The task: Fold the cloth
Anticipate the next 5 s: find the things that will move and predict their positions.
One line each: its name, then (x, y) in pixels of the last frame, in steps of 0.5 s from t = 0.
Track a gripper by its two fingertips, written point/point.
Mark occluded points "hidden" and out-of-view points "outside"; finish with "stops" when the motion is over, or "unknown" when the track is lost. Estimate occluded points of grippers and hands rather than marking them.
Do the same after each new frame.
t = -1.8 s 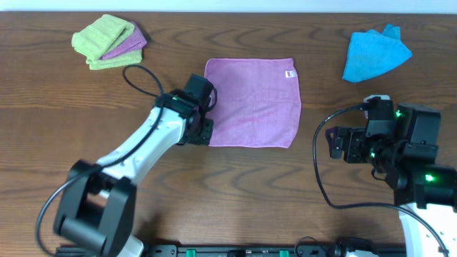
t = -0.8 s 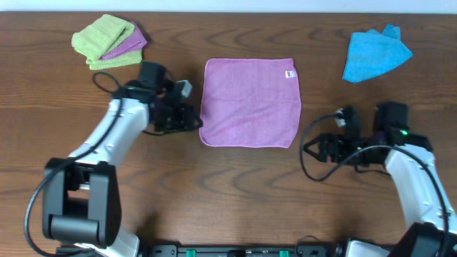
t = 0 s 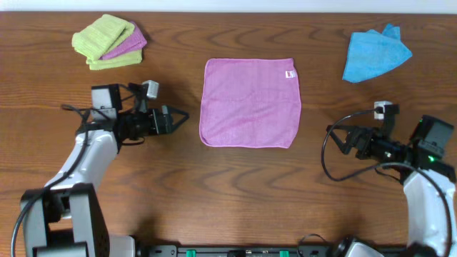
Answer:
robot's left gripper: (175, 115)/(189, 115) (194, 127)/(209, 123) (195, 130)/(211, 125) (195, 128)/(212, 124) (198, 128)/(214, 124) (203, 129)/(219, 126) (205, 129)/(217, 127) (204, 139)/(216, 135) (205, 135)/(212, 133) (209, 128)/(209, 128) (214, 111)/(214, 110)
robot's right gripper: (328, 126)/(344, 129) (309, 128)/(320, 133) (299, 127)/(310, 133) (295, 123)/(307, 129) (281, 121)/(292, 126) (275, 125)/(281, 133) (282, 125)/(286, 132) (282, 129)/(286, 137) (284, 136)/(286, 139) (286, 139)/(286, 139) (291, 119)/(291, 119)

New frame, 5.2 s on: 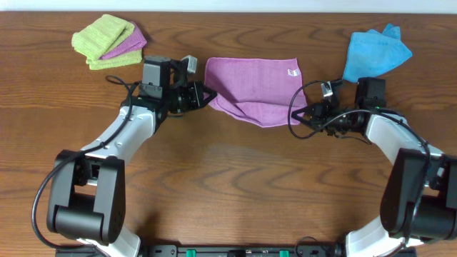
purple cloth: (255, 91) (256, 84) (255, 80) stops
robot's left gripper: (216, 92)/(216, 92) (214, 84)/(215, 84) (214, 69)/(214, 69) (206, 65)/(207, 65) (208, 52)/(208, 52) (207, 59)/(207, 59) (205, 64)/(209, 64) (198, 68)/(215, 68) (199, 56)/(212, 58) (223, 56)/(224, 57) (219, 66)/(219, 67)
robot's right gripper: (293, 114)/(293, 114) (298, 99)/(298, 99) (298, 88)/(298, 88) (286, 80)/(286, 80) (289, 68)/(289, 68) (288, 72)/(288, 72) (287, 75)/(295, 79) (283, 69)/(306, 80) (304, 65)/(306, 66) (292, 66)/(292, 66) (292, 80)/(292, 80)

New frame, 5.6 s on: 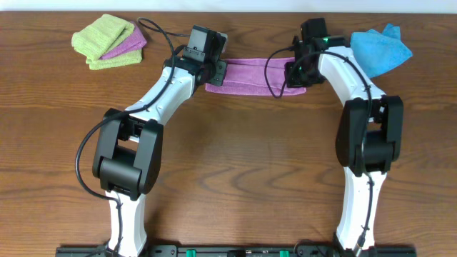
robot's left gripper: (218, 68)/(219, 68) (212, 71)/(227, 76) (217, 66)/(218, 66) (215, 65)/(216, 65) (216, 70)/(216, 71) (216, 74)/(217, 74) (216, 74)/(217, 75) stops
robot's right gripper: (290, 82)/(296, 82) (293, 62)/(326, 59) (341, 44)/(382, 43) (340, 47)/(381, 46) (340, 51)/(380, 50) (338, 57)/(377, 57) (314, 64)/(333, 72) (290, 56)/(305, 66) (301, 63)/(319, 76) (296, 67)/(313, 81) (288, 77)/(294, 82)

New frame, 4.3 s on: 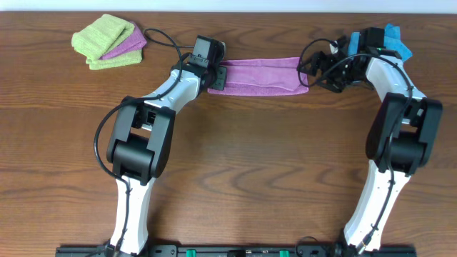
purple cloth: (258, 77) (258, 77) (255, 78) (256, 76) (248, 75) (240, 75) (237, 76) (235, 77) stops
robot's left gripper: (219, 76)/(220, 76) (219, 76)/(220, 76) (220, 76)/(220, 76) (220, 77)/(221, 77) (220, 78)/(221, 78) (221, 78)/(221, 78) (219, 79)/(220, 79) (189, 51)/(190, 51) (179, 47)/(180, 47) (183, 47)/(184, 47) (183, 47)/(184, 47)
robot's right gripper: (298, 68)/(315, 82) (286, 70)/(300, 82) (292, 80)/(293, 81) (292, 74)/(292, 74) (262, 71)/(262, 71) (243, 73)/(243, 73) (240, 74)/(240, 74) (241, 74)/(241, 74) (228, 77)/(228, 77) (230, 72)/(230, 72) (217, 71)/(239, 74)

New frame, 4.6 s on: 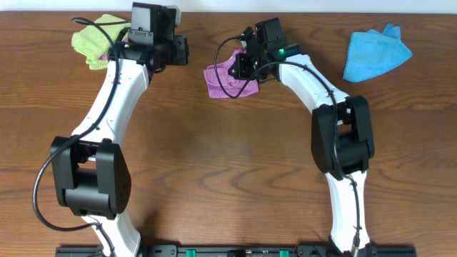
purple cloth: (233, 76) (233, 76) (233, 77) (233, 77) (233, 76) (233, 76) (235, 76) (237, 76) (243, 75) (240, 66) (203, 39)
robot's left gripper: (183, 47)/(184, 47) (183, 47)/(184, 47) (170, 52)/(186, 52) (167, 62)/(195, 62) (180, 79)/(206, 79) (200, 93)/(225, 94) (206, 91)/(230, 88) (215, 88)/(236, 79) (228, 86)/(229, 86) (227, 72)/(227, 72) (197, 35)/(198, 35)
robot's right gripper: (230, 72)/(230, 72) (215, 71)/(239, 74) (219, 64)/(242, 69) (290, 64)/(328, 59) (347, 142)/(400, 134) (349, 177)/(399, 175) stops

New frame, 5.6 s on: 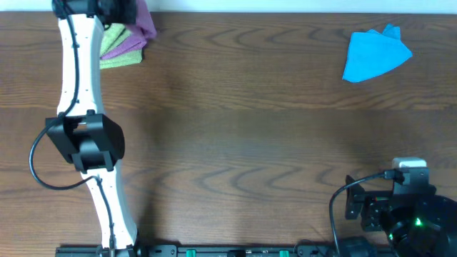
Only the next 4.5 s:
purple cloth: (139, 18) (125, 11) (119, 16) (119, 25) (122, 21) (118, 13) (119, 17) (116, 21) (116, 24) (116, 27)
robot's left gripper: (129, 9)/(129, 9) (111, 1)/(112, 1) (101, 8)/(102, 8) (105, 20)/(105, 20) (110, 7)/(111, 7) (99, 4)/(99, 4) (104, 5)/(105, 5) (100, 13)/(101, 13) (104, 29)/(104, 29) (74, 37)/(103, 33)

